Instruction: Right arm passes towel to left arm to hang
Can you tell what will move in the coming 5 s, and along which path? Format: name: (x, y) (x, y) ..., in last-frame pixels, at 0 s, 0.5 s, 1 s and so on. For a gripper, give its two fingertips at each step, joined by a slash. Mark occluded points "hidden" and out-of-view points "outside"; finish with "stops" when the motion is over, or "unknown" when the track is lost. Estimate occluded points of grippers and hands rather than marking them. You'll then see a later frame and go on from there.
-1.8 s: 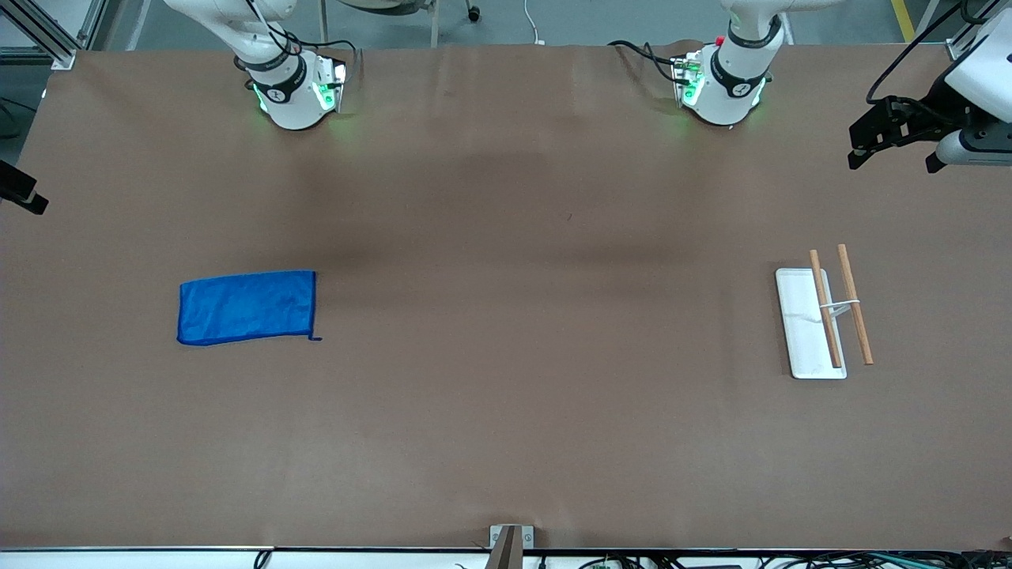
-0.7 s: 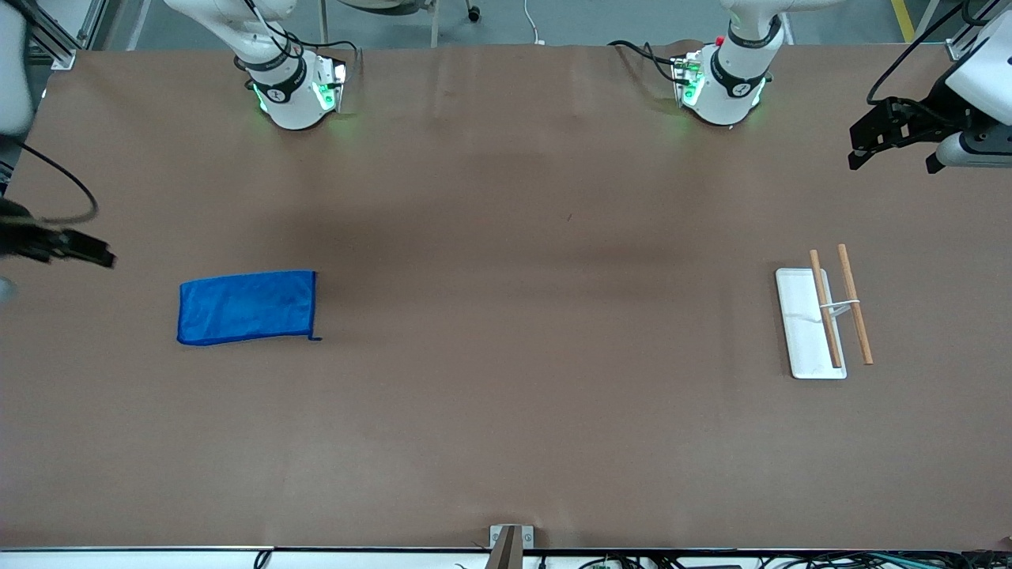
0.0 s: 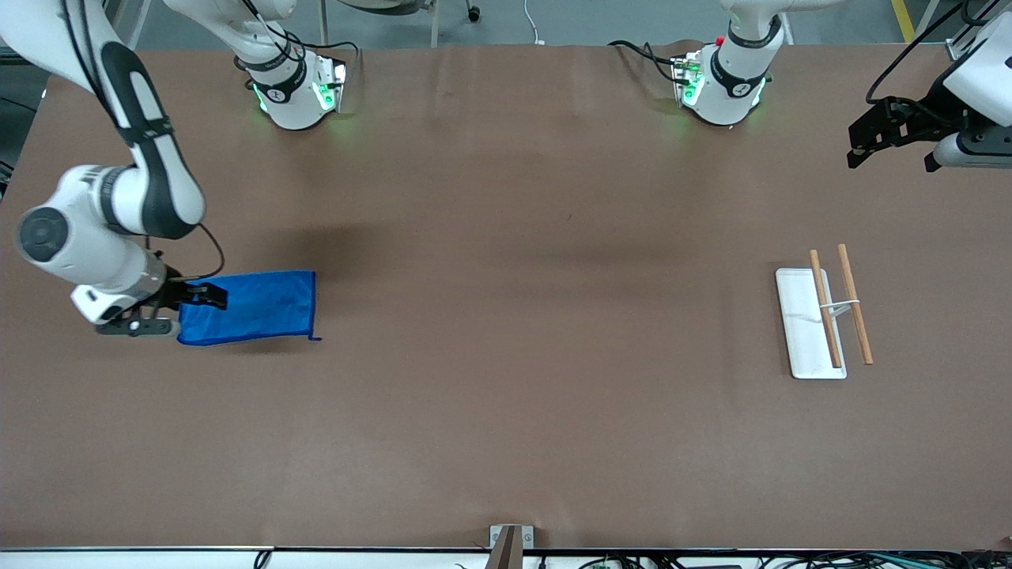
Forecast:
blue towel: (248, 307) (248, 307) (248, 307) (251, 307) (238, 303) (269, 292) (362, 270) (451, 225) (505, 205) (523, 202) (540, 211)
robot's left gripper: (852, 163)/(922, 167) (852, 163)/(922, 167) (852, 163)/(922, 167) (852, 163)/(922, 167) (852, 163)/(923, 167) (852, 163)/(923, 167) (822, 166)/(880, 177) (743, 251)/(778, 264) (685, 284)/(694, 305) (639, 258)/(629, 273) (597, 232)/(582, 249)
robot's right gripper: (179, 305)/(222, 305) (206, 307)/(246, 306) (216, 306)/(252, 305) (228, 308)/(242, 307) (219, 299)/(221, 299) (239, 289)/(242, 289) (356, 263)/(358, 262) (444, 214)/(445, 213) (500, 194)/(501, 193) (521, 181)/(522, 180) (544, 201)/(545, 200)

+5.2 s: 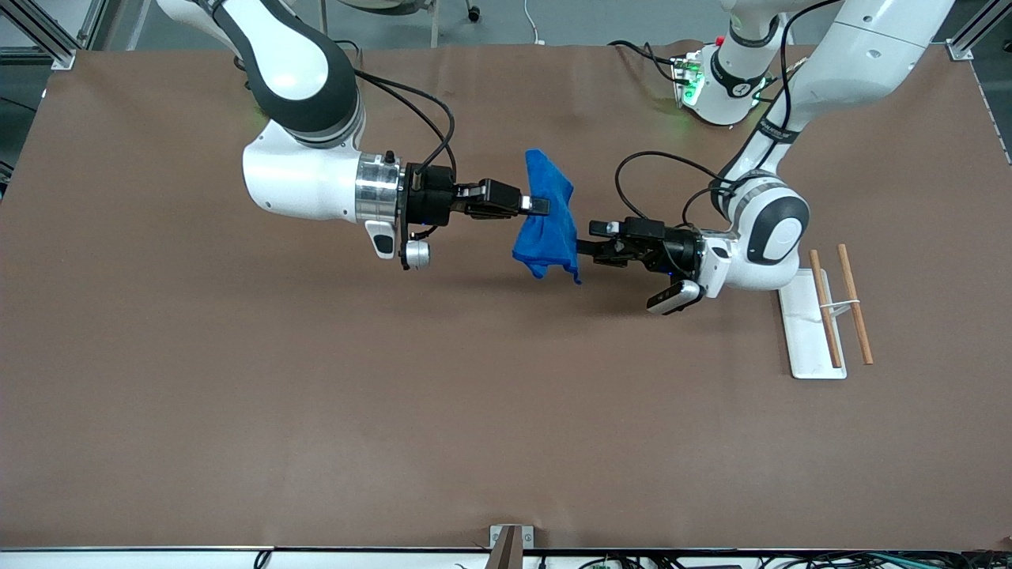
blue towel: (547, 220) (547, 220) (546, 221) (546, 221) (550, 220) (553, 225) (624, 257) (661, 268) (737, 268) (814, 279) (845, 285)
robot's left gripper: (589, 228)/(573, 244) (584, 222)/(567, 237) (579, 220)/(561, 232) (576, 219)/(561, 229) (572, 220)/(567, 224) (583, 222)/(583, 223) (624, 232)/(623, 233) (688, 240)/(688, 240) (760, 253)/(761, 253) (843, 261)/(844, 260) (899, 277)/(900, 276)
robot's right gripper: (548, 207)/(549, 206) (549, 207)/(550, 206) (548, 209)/(549, 208) (548, 209)/(549, 208) (550, 208)/(550, 207) (545, 212)/(551, 208) (458, 272)/(478, 263) (328, 319)/(360, 312) (185, 321)/(230, 319) (73, 258)/(126, 263) outside/(40, 196)

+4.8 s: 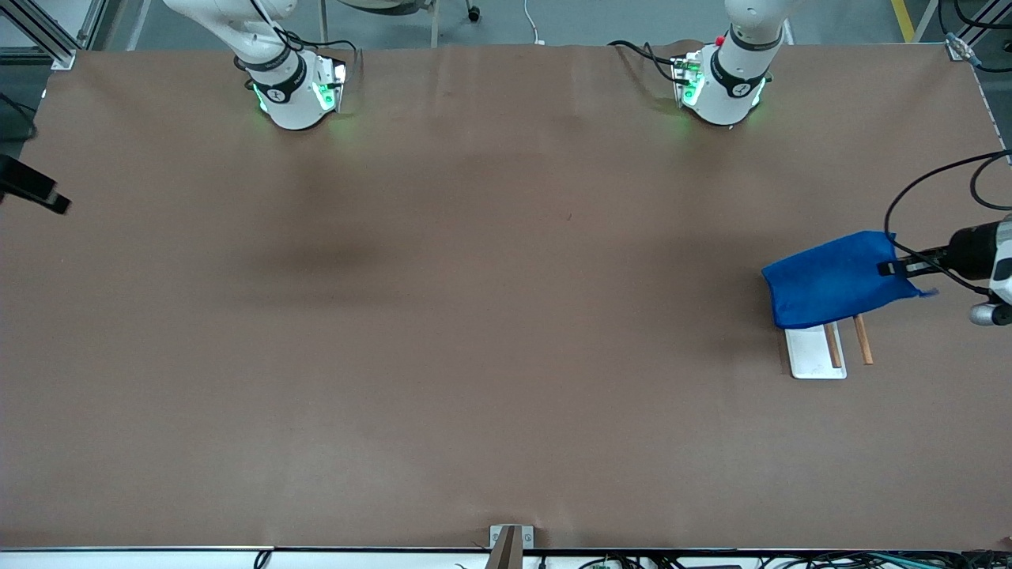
blue towel: (837, 280) (860, 294) (859, 296) (858, 299) (838, 303) (821, 303) stops
robot's left gripper: (881, 270)/(883, 270) (917, 287)/(918, 287) (924, 294)/(925, 294) (927, 289)/(928, 289) (917, 288)/(929, 285) (930, 294)/(965, 285) (935, 268)/(981, 253) (926, 225)/(984, 213) (909, 195)/(978, 188) (874, 181)/(945, 176) (856, 156)/(925, 154)
robot's right gripper: (5, 198)/(64, 208) outside/(47, 201) outside/(51, 209) outside/(47, 204) stops

